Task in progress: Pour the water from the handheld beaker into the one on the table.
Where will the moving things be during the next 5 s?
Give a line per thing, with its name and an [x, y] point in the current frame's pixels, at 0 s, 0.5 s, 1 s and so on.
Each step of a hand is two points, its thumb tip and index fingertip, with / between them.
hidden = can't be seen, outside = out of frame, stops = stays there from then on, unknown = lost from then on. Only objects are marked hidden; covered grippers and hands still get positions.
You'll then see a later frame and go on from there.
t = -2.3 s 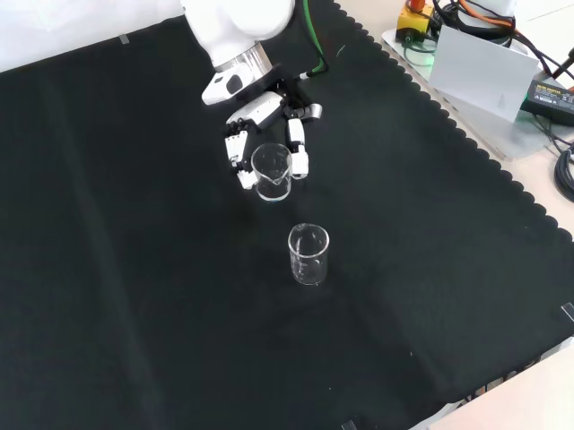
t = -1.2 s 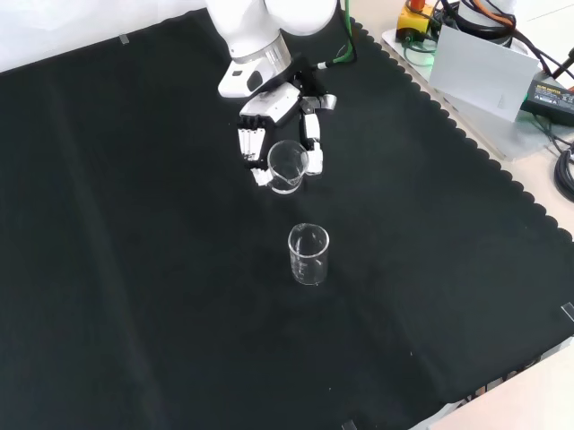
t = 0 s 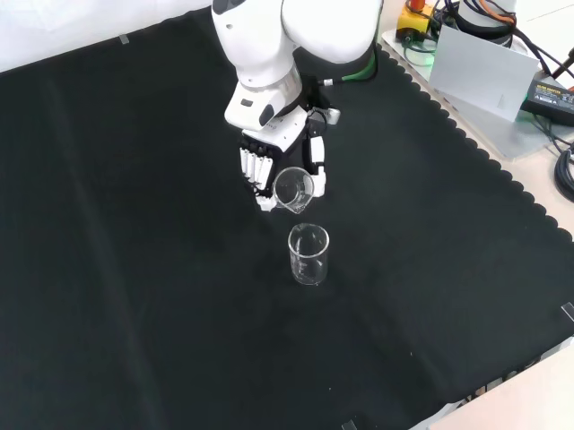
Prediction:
clear glass beaker: [292, 188] [296, 193] [301, 195] [304, 198] [305, 200] [305, 200] [306, 199] [307, 198] [308, 198] [310, 199] [312, 200]
white five-fingered robot hand: [316, 193]/[271, 206] [319, 196]/[275, 210] [323, 198]/[279, 212] [325, 200]/[281, 215] [325, 201]/[281, 217] [325, 201]/[282, 218] [325, 199]/[282, 218] [325, 198]/[283, 217] [325, 197]/[284, 216] [327, 198]/[286, 218] [329, 198]/[288, 219]

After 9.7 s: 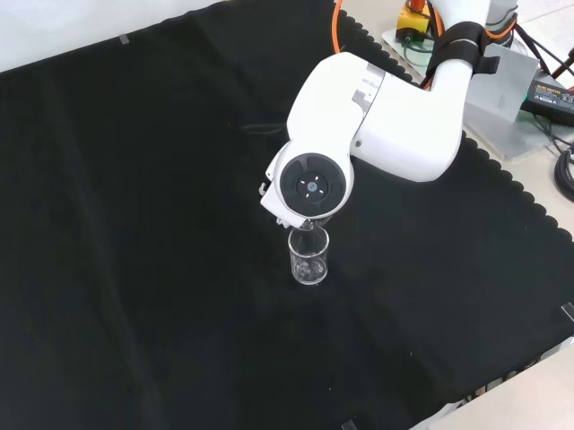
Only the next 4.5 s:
clear glass beaker: [313, 202] [314, 202] [314, 201] [314, 201] [315, 201] [313, 199] [311, 198] [308, 196] [297, 191] [283, 185]
white five-fingered robot hand: [330, 198]/[290, 223] [331, 198]/[290, 223] [331, 198]/[291, 223] [331, 197]/[291, 223] [332, 197]/[291, 222] [330, 197]/[289, 220] [329, 196]/[287, 218] [326, 195]/[283, 215] [320, 193]/[274, 209] [307, 189]/[259, 202]

